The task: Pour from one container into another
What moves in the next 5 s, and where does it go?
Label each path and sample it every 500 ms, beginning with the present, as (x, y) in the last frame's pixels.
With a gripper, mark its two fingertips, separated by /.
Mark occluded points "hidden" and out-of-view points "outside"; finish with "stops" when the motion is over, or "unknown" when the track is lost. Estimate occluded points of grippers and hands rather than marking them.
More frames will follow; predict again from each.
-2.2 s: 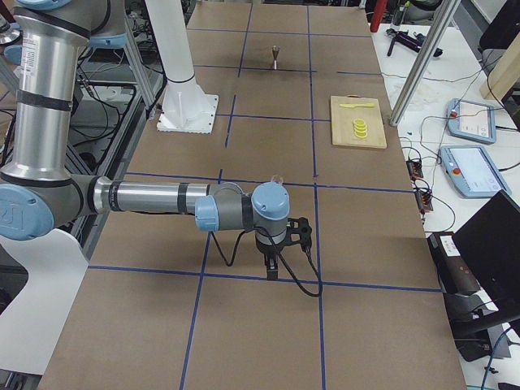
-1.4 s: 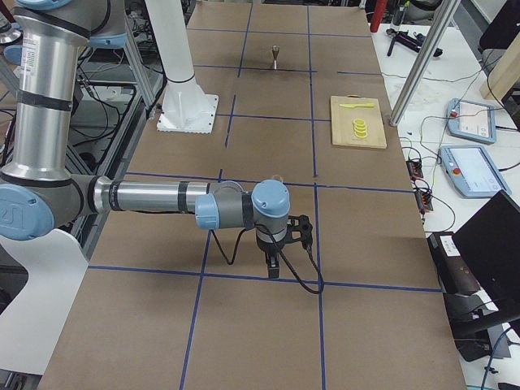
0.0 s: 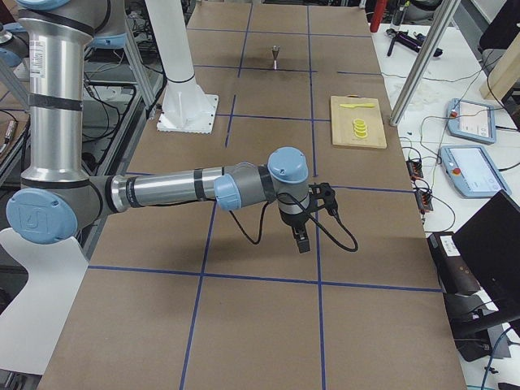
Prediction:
robot's left gripper: outside outside outside/(304, 0) (308, 10)/(300, 16) (299, 16)/(292, 21) (293, 22)/(286, 27) (281, 35)/(276, 42) (275, 43)/(271, 50) (275, 46)/(271, 53) (275, 52)/(271, 59) (274, 53)/(270, 61)

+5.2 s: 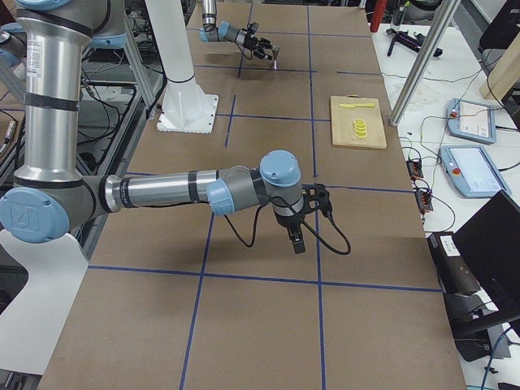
metal jigger: (275, 58) (275, 58) (275, 58) (275, 58) (275, 58) (275, 57) (275, 56) (277, 54) (281, 51) (286, 54) (293, 64)
robot's left gripper: (274, 54)/(270, 62) (274, 57)/(270, 65) (273, 60)/(270, 67) (274, 61)/(271, 66) (277, 59)/(274, 65) (277, 59)/(274, 65) (277, 61)/(276, 63) (276, 58)/(275, 60) (279, 54)/(277, 56) (287, 59)/(284, 61) (296, 73)/(292, 74)

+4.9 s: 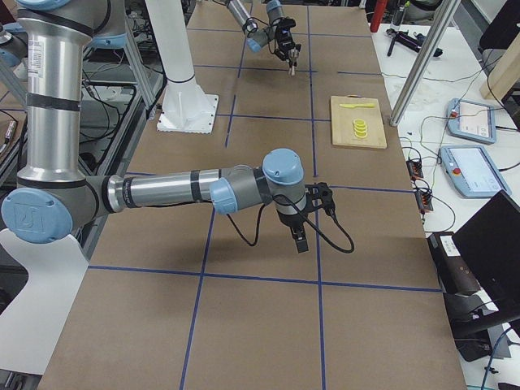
metal jigger: (292, 63) (295, 69) (298, 76) (300, 83) stops
robot's left gripper: (293, 69)/(290, 70) (301, 85)/(298, 85) (299, 94)/(295, 95) (300, 92)/(296, 93) stops
robot's right gripper: (295, 223)/(302, 249) (295, 222)/(302, 248) (298, 217)/(303, 244) (298, 208)/(303, 235) (293, 176)/(294, 201) (283, 149)/(279, 169) (279, 145)/(274, 163) (275, 150)/(269, 167) (273, 159)/(268, 175) (272, 167)/(267, 183) (271, 173)/(266, 189)

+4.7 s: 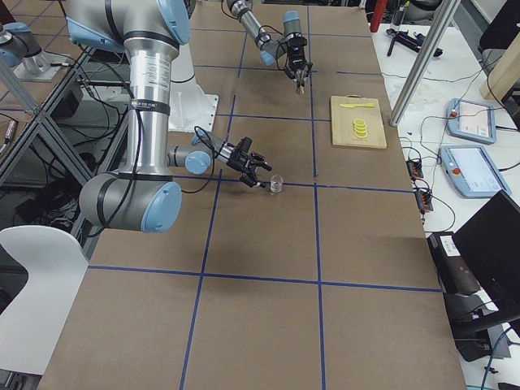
small clear glass cup: (276, 184) (276, 184) (276, 184) (276, 184) (276, 184) (276, 185) (276, 185) (276, 186) (276, 187) (278, 185) (283, 176)
robot's right gripper: (272, 171)/(267, 186) (271, 173)/(266, 189) (272, 175)/(267, 190) (274, 176)/(269, 191) (279, 181)/(273, 196) (281, 181)/(275, 195) (281, 181)/(275, 195) (281, 183)/(276, 196) (280, 185)/(276, 196) (281, 186)/(278, 193) (288, 175)/(286, 183)

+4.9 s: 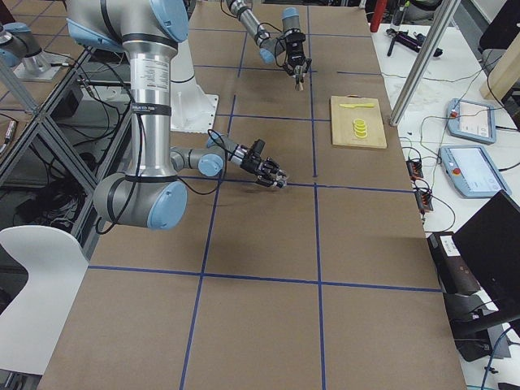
small clear glass cup: (281, 180) (291, 166) (300, 153) (307, 130) (311, 110) (313, 94) (311, 92) (309, 89) (307, 84) (304, 78) (302, 74)
robot's right gripper: (286, 178)/(284, 186) (294, 162)/(294, 169) (303, 152)/(305, 159) (309, 126)/(313, 132) (312, 101)/(316, 106) (313, 94)/(317, 97) (313, 93)/(317, 96) (310, 90)/(314, 93) (307, 81)/(310, 83) (303, 75)/(306, 76) (304, 75)/(307, 75)

